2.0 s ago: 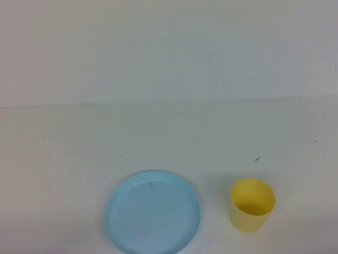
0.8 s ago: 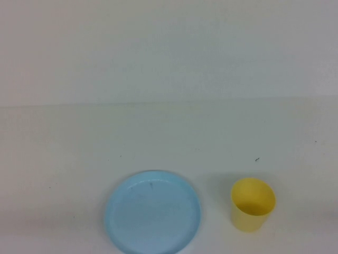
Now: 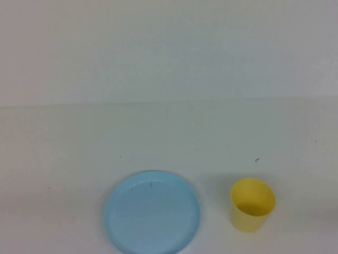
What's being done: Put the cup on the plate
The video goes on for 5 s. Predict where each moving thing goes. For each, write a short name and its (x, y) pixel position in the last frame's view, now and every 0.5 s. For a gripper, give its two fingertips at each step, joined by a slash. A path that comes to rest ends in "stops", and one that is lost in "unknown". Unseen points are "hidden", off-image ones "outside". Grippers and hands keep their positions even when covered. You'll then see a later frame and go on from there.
light blue plate: (153, 213) (153, 213) (153, 213) (153, 213) (153, 213) (153, 213) (159, 215) (172, 208) (182, 209) (184, 212) (184, 212)
robot's left gripper: outside outside (86, 162)/(100, 168) (114, 193)/(131, 199) (109, 189)/(123, 195) (109, 203)/(122, 209) (120, 203)/(122, 203) (139, 189)/(140, 189) (145, 195)/(149, 197) (127, 148)/(139, 154) (15, 82)/(15, 82)
robot's right gripper: outside outside outside outside outside outside outside outside outside outside (282, 176)/(299, 169)

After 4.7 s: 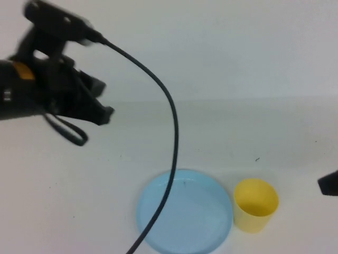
yellow cup: (256, 205) (250, 193) (245, 180) (232, 173) (190, 188) (190, 197) stops
robot's left gripper: (103, 86)/(106, 88) outside outside (12, 192)/(12, 192) (13, 181)/(13, 181) (18, 182)/(18, 182) (16, 176)/(16, 176) outside outside outside outside
robot's right gripper: (325, 188)/outside (265, 186)/(280, 178) (271, 201)/(275, 199) (227, 156)/(228, 155) (199, 179)/(200, 178) (197, 194)/(204, 188) (200, 187)/(217, 174) (247, 102)/(250, 99) outside outside outside

